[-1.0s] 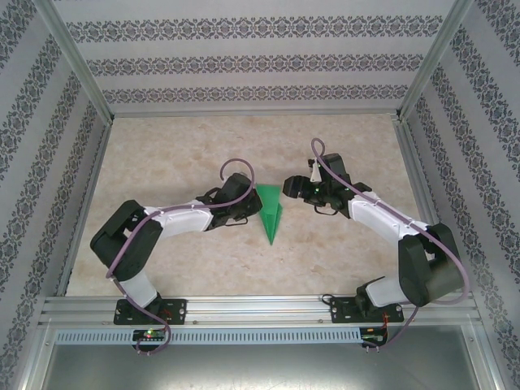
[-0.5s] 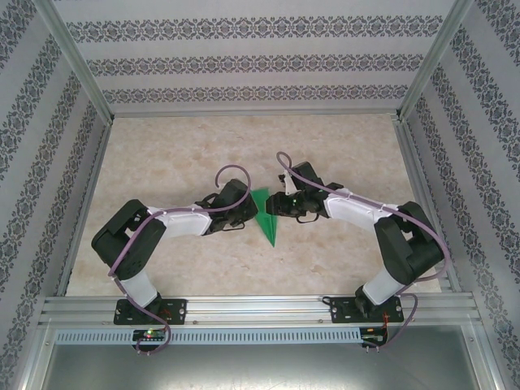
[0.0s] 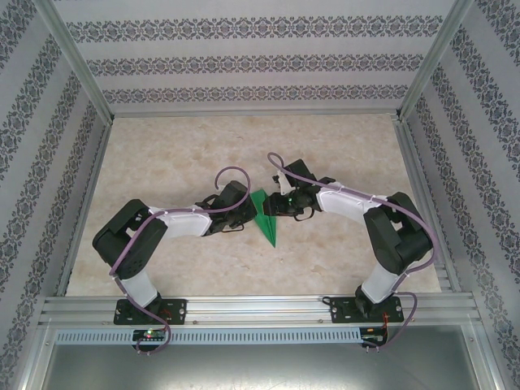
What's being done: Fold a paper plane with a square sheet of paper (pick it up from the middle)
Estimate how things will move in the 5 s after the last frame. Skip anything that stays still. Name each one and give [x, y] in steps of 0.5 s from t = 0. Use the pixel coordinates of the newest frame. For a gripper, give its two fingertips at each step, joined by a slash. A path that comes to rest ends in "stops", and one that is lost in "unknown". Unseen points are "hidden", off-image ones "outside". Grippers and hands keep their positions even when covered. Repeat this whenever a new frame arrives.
green folded paper plane: [264, 214] [264, 214] [264, 214] [265, 214] [267, 213] [270, 212] [272, 211] [274, 174] [278, 161] [280, 161] [282, 162]
robot's left gripper: [253, 211]/[253, 211] [253, 211]/[253, 211] [253, 211]/[253, 211] [253, 212]/[254, 212] [247, 213]/[254, 210] [210, 214]/[234, 202] [202, 216]/[227, 203] [197, 217]/[223, 204] [197, 218]/[223, 205] [197, 217]/[223, 204] [188, 207]/[215, 195]
robot's right gripper: [266, 211]/[275, 211] [264, 218]/[275, 218] [264, 227]/[275, 228] [263, 224]/[273, 224] [268, 223]/[272, 223] [276, 219]/[281, 219] [277, 220]/[280, 220] [273, 180]/[275, 180] [280, 165]/[283, 165] [281, 170]/[285, 170] [278, 160]/[294, 161]

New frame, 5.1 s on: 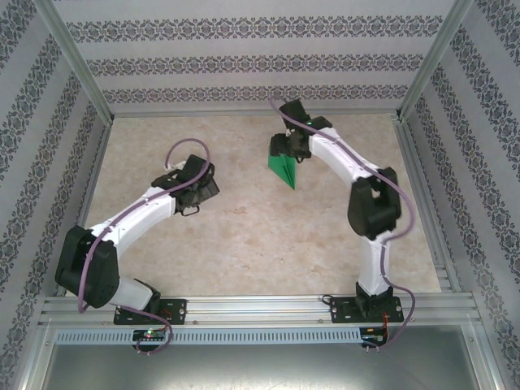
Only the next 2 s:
robot's left gripper: [181, 200]/[208, 188] [134, 189]/[163, 177] [140, 197]/[169, 193] [152, 185]/[181, 185] [151, 184]/[179, 183]
robot's right gripper: [278, 151]/[298, 152] [341, 151]/[371, 158] [351, 173]/[379, 179] [342, 176]/[370, 180] [338, 177]/[366, 178]

